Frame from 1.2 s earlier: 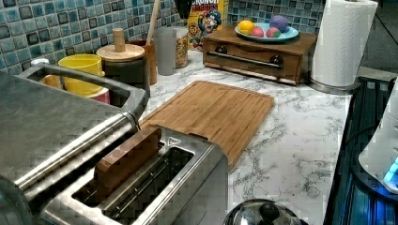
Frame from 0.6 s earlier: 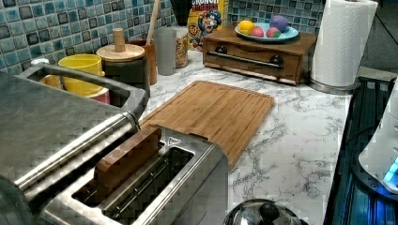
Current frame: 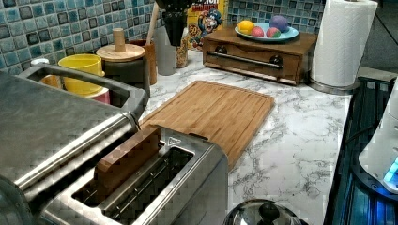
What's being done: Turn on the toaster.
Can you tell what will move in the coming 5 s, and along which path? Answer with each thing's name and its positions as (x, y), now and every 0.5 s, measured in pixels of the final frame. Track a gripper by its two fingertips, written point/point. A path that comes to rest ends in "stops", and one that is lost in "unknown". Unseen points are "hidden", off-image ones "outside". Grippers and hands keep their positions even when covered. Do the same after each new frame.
brown toast slice: (128, 163) (128, 163) (128, 163) (128, 163) (128, 163) (128, 163) (128, 163) (128, 165) (129, 180) (125, 183) (124, 184)
black robot gripper: (174, 46)/(177, 45) (168, 66)/(171, 65) (182, 81)/(185, 80) (195, 97)/(198, 95) (203, 117)/(206, 116) (210, 135)/(213, 133) (204, 134)/(207, 132) (194, 132)/(197, 130) (198, 159)/(201, 157) (195, 164)/(198, 162) (193, 167)/(197, 165)

